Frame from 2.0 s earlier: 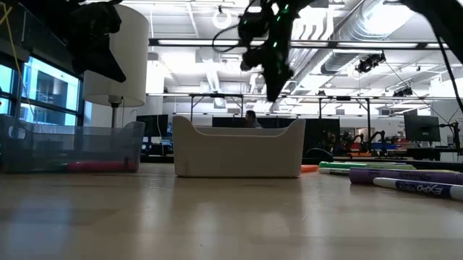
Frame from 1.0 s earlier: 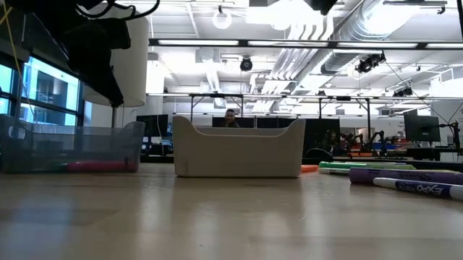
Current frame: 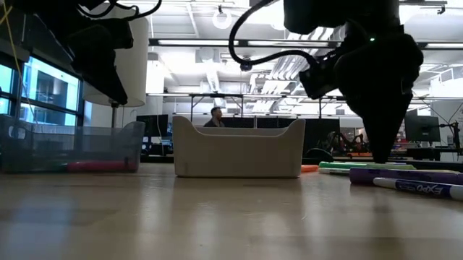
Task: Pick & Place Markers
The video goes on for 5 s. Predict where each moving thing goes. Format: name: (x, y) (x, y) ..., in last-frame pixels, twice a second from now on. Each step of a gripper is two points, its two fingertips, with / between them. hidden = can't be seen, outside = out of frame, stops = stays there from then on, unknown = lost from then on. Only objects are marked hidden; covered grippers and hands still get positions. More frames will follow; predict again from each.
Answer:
thick purple marker: (409, 178) (409, 169) (408, 160) (407, 152) (311, 61) (249, 50) (241, 102) hidden hidden hidden hidden
robot's right gripper: (382, 161)/(381, 159) (353, 171)/(351, 169) (351, 184)/(350, 182) (342, 150)/(342, 151) (287, 26)/(290, 30) (227, 27)/(230, 31) (227, 81)/(231, 85) (253, 80)/(260, 88) (285, 46)/(285, 47) (256, 8)/(256, 8) (331, 95)/(335, 94)

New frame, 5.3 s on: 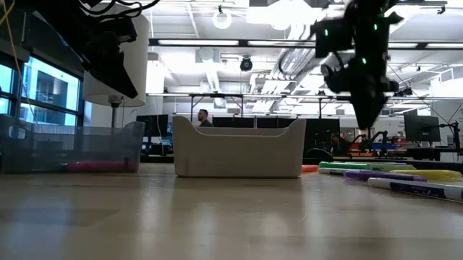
yellow highlighter: (375, 165) (375, 165) (358, 148) (314, 105) (271, 62) hidden hidden hidden hidden hidden hidden
robot's left gripper: (134, 95)/(136, 94) (142, 90)/(145, 86) (143, 89)/(147, 85) (142, 88)/(146, 83) (140, 89)/(142, 84) (137, 90)/(137, 85) (131, 93)/(129, 87) (129, 94)/(127, 89) (129, 94)/(127, 89) (117, 100)/(112, 94) (120, 97)/(115, 91)
robot's right gripper: (361, 131)/(366, 130) (373, 160)/(376, 159) (384, 174)/(387, 172) (371, 136)/(374, 135) (288, 60)/(290, 61) (245, 101)/(251, 103) (277, 82)/(286, 85) (368, 68)/(383, 69) outside outside outside

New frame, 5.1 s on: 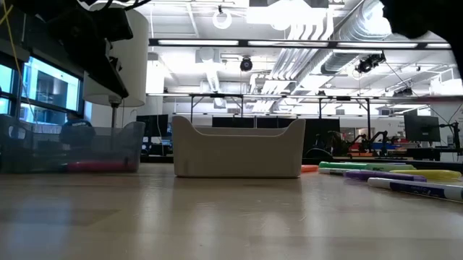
thin red marker: (443, 99) (298, 70) (247, 105) hidden hidden hidden hidden hidden hidden hidden hidden
slim purple highlighter: (385, 176) (385, 176) (385, 176) (385, 176) (385, 176) (385, 176) (385, 176) (386, 178) (356, 175) (341, 173) (341, 173)
robot's left gripper: (125, 95)/(121, 89) (147, 81)/(146, 76) (151, 78)/(152, 75) (150, 79)/(151, 75) (147, 79)/(143, 73) (161, 58)/(157, 49) (149, 40)/(144, 22) (150, 42)/(146, 23) (152, 41)/(144, 26) (156, 42)/(149, 30) (156, 42)/(150, 29)
robot's right gripper: outside (284, 64)/(286, 65) (246, 113)/(246, 114) (257, 115)/(262, 116) (304, 87)/(310, 90) (385, 101)/(389, 103) (405, 157)/(406, 154) (412, 190)/(414, 186) (425, 192)/(425, 192) (390, 145)/(390, 145) (332, 156)/(327, 154)

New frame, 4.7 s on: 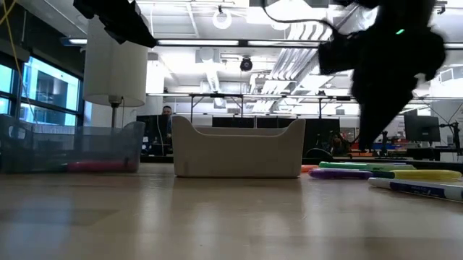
slim purple highlighter: (341, 173) (341, 173) (369, 173) hidden hidden hidden hidden hidden hidden hidden hidden
robot's left gripper: (156, 42)/(150, 30) (155, 42)/(149, 27) (159, 50)/(154, 38) outside outside outside outside outside (148, 48)/(149, 47) (95, 113)/(95, 113) (97, 113)/(94, 113)
robot's right gripper: (363, 148)/(362, 148) (344, 177)/(336, 174) (376, 169)/(374, 169) outside outside outside outside outside outside outside outside/(292, 8)

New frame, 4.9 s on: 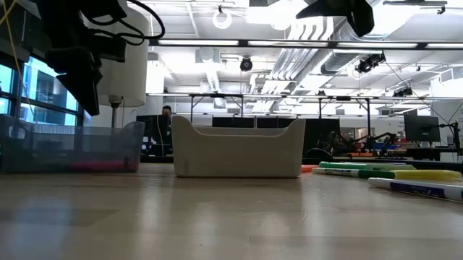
blue Expo marker: (421, 188) (421, 188) (421, 188) (421, 188) (375, 78) (281, 42) hidden hidden hidden hidden hidden
robot's left gripper: (96, 113)/(95, 113) (97, 113)/(94, 113) (97, 110)/(95, 110) (98, 110)/(96, 110) (109, 105)/(107, 104) (149, 55)/(155, 50) (157, 48)/(165, 43) (162, 62)/(169, 59) stops
robot's right gripper: outside/(294, 15) (267, 8)/(268, 9) (344, 117)/(358, 118) (433, 225)/(453, 223) (380, 88)/(382, 89) (269, 23)/(269, 23) (242, 120)/(242, 120) (258, 100)/(259, 100) (348, 115)/(349, 115) (371, 146)/(372, 145) (383, 170)/(383, 168)

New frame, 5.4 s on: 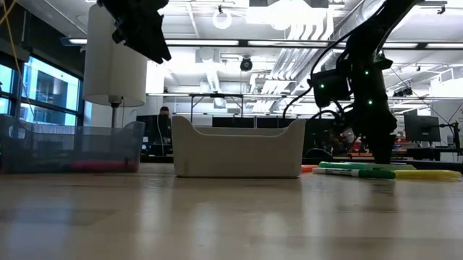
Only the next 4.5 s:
dark violet marker: (381, 164) (319, 118) (258, 71) hidden hidden hidden hidden hidden hidden hidden
pale green highlighter: (381, 167) (381, 167) (381, 167) (381, 167) (381, 167) (381, 167) (381, 167) (334, 145) (286, 123) (239, 100)
robot's left gripper: (162, 62)/(170, 59) (151, 60)/(157, 57) (130, 53)/(134, 46) (126, 45)/(125, 34) (125, 46)/(122, 36) (126, 48)/(126, 39) (130, 46)/(131, 36) (135, 39)/(137, 29) stops
robot's right gripper: (383, 174)/(383, 173) (369, 105)/(370, 104) (273, 68)/(275, 68) (249, 112)/(256, 112) (287, 107)/(291, 104) (344, 130)/(352, 129) (393, 172)/(400, 169) (370, 147)/(373, 146) (279, 78)/(281, 79) (253, 108)/(255, 108)

